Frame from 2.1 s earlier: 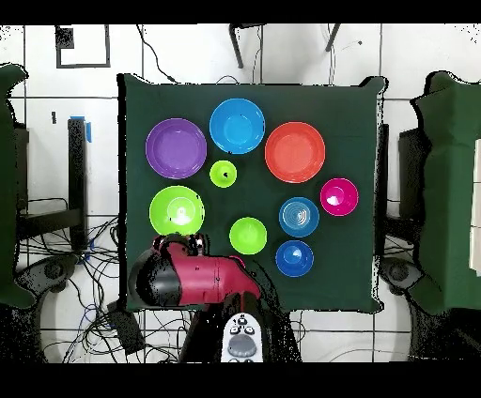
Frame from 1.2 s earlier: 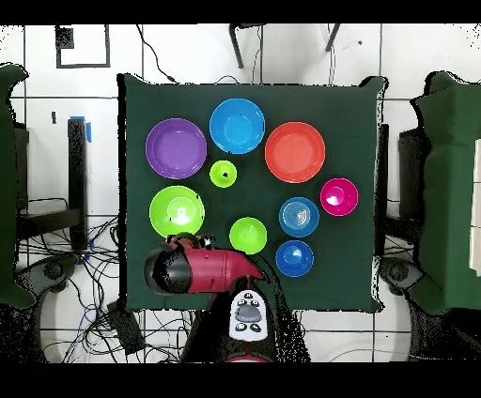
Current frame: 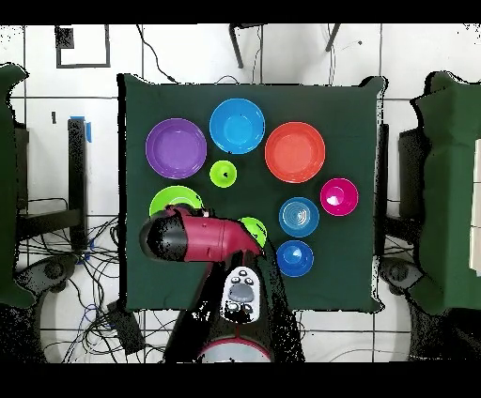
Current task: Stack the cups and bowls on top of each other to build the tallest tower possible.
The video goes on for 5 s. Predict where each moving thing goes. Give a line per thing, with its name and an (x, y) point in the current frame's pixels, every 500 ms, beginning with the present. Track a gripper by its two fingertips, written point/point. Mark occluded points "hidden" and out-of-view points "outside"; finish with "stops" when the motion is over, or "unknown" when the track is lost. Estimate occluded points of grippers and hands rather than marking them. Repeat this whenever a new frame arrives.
purple bowl: (176, 148) (176, 148) (176, 148) (176, 148) (176, 148) (174, 149) (169, 150) (163, 151) stops
gripper: (188, 209)/(203, 211) (170, 191)/(185, 194) (163, 175)/(177, 179) (172, 157)/(185, 162) (161, 157)/(174, 162) (155, 156)/(167, 161) (149, 151)/(162, 156) (144, 150)/(157, 155) (136, 145)/(150, 150) (128, 137)/(143, 142) (127, 137)/(141, 142)

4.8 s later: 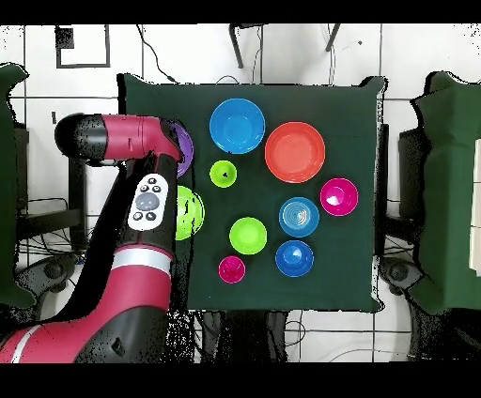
purple bowl: (163, 151) (160, 151) (147, 150) (154, 151) (158, 149) (160, 147) (167, 152) (178, 159) (179, 166) (179, 173) (179, 196)
gripper: (127, 135)/(141, 141) (125, 143)/(139, 147) (125, 149)/(138, 152) (129, 143)/(134, 145) (128, 136)/(128, 136) (130, 134)/(130, 134) (140, 139)/(140, 139) (151, 144)/(151, 144) (152, 147)/(152, 147) (151, 156)/(151, 156) (150, 179)/(150, 179)

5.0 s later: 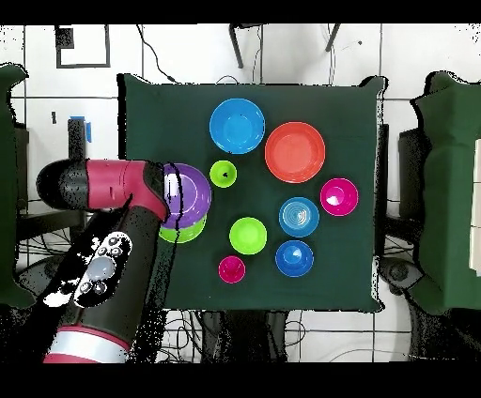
purple bowl: (179, 196) (183, 211) (189, 221) (194, 223) (194, 222) (195, 222) (194, 220) stops
gripper: (150, 179)/(150, 179) (154, 197)/(154, 197) (163, 207)/(163, 207) (168, 210)/(168, 210) (168, 209)/(168, 209) (171, 206)/(171, 206) (169, 202)/(169, 202) stops

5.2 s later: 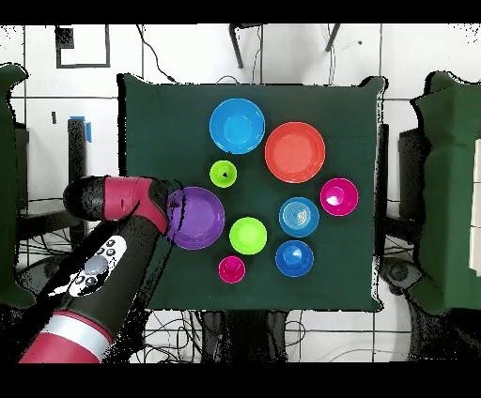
gripper: (170, 199)/(174, 201) (172, 198)/(183, 205) (174, 196)/(185, 203) (185, 182)/(196, 190) (195, 172)/(207, 181) (184, 170)/(196, 180) (175, 175)/(187, 184) (172, 179)/(183, 188) (175, 178)/(186, 186) (176, 182)/(187, 190) (175, 183)/(186, 191)

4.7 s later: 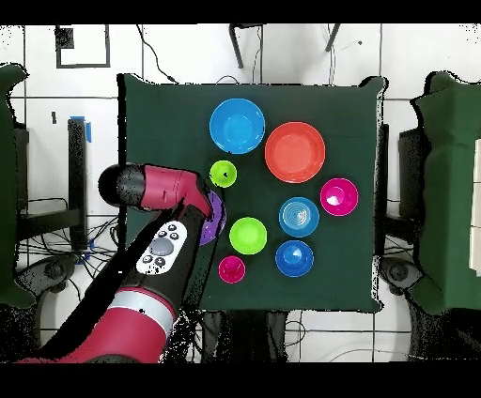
purple bowl: (195, 217) (195, 217) (195, 217) (193, 213) (191, 208) (189, 209) (188, 213) (187, 219) stops
gripper: (175, 182)/(187, 191) (174, 183)/(186, 191) (175, 183)/(187, 191) (174, 178)/(185, 186) (176, 175)/(187, 183) (178, 178)/(189, 185) (182, 184)/(193, 191) (178, 194)/(190, 201) (173, 198)/(184, 205) (178, 196)/(189, 203) (177, 196)/(189, 203)

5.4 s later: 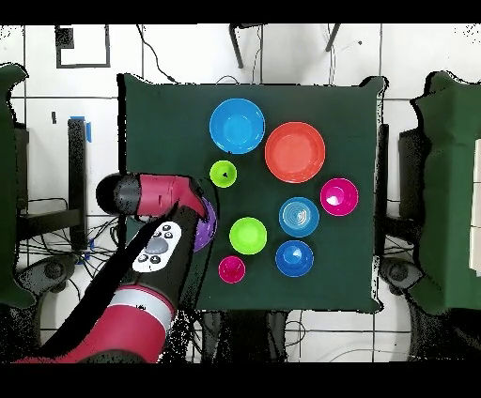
purple bowl: (186, 222) (186, 221) (188, 221) (188, 221) (188, 221) (188, 221) (188, 221) (188, 221) (188, 221) (190, 225) (191, 231)
gripper: (174, 197)/(186, 204) (173, 197)/(185, 204) (179, 191)/(191, 200) (178, 187)/(190, 197) (171, 186)/(184, 196) (161, 183)/(174, 192) (154, 183)/(167, 191) (167, 189)/(180, 196) (178, 192)/(190, 200) (183, 199)/(195, 208) (176, 209)/(188, 218)

